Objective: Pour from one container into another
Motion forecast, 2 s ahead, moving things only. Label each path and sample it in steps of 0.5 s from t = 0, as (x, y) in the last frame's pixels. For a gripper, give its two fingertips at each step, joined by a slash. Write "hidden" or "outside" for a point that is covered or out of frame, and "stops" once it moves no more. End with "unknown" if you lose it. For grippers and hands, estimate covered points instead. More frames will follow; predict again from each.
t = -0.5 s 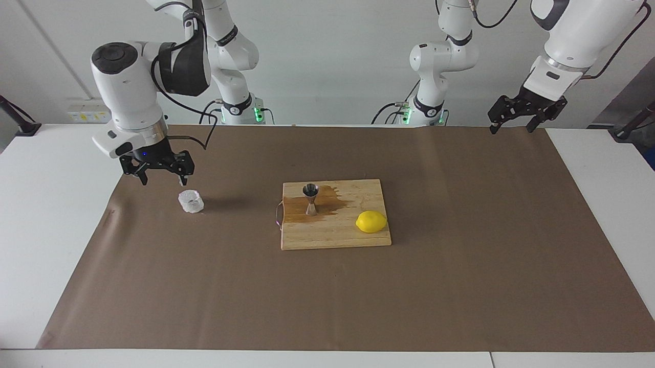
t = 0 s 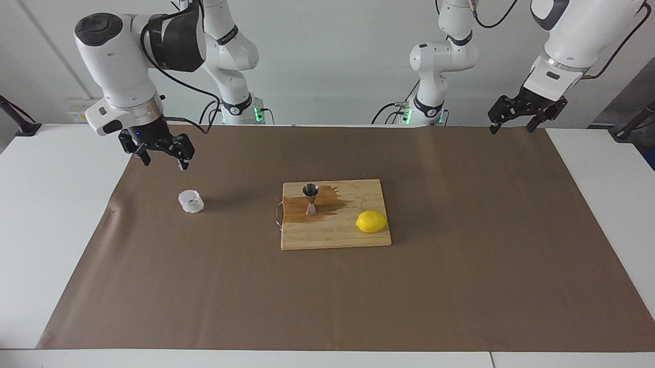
robot's right gripper: (149, 163)/(185, 167) (150, 153)/(186, 157) (153, 150)/(189, 154) (150, 144)/(186, 147) (149, 135)/(186, 138)

